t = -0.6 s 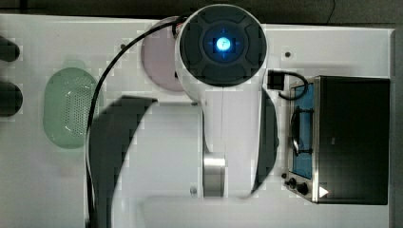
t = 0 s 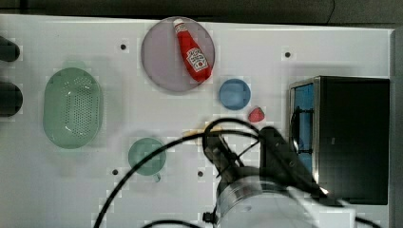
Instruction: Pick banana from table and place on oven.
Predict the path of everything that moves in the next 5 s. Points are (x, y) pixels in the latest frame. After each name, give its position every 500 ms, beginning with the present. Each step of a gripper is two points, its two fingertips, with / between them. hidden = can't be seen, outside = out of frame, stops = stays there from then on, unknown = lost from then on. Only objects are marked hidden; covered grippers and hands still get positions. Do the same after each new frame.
peeled toy banana: (205, 135) (205, 135) (205, 135) (205, 135) hidden (208, 133) (211, 129) (245, 111) (300, 84) hidden hidden
black robot gripper: (211, 140)/(257, 140) (205, 136)/(246, 136) (200, 133)/(234, 133) (195, 132)/(225, 132) (191, 134)/(218, 134) (198, 133)/(215, 133) (203, 131)/(216, 131) (236, 113)/(251, 113) (290, 87)/(308, 85) (329, 113)/(346, 111) (355, 140)/(372, 139)

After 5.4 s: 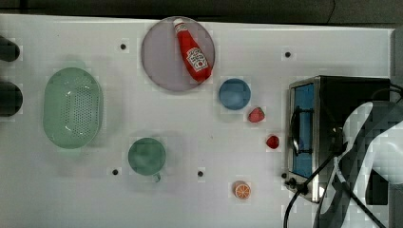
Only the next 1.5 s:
black robot gripper: (351, 140)/(374, 139) (347, 139)/(387, 138) (276, 129)/(322, 128) (236, 123)/(286, 123)

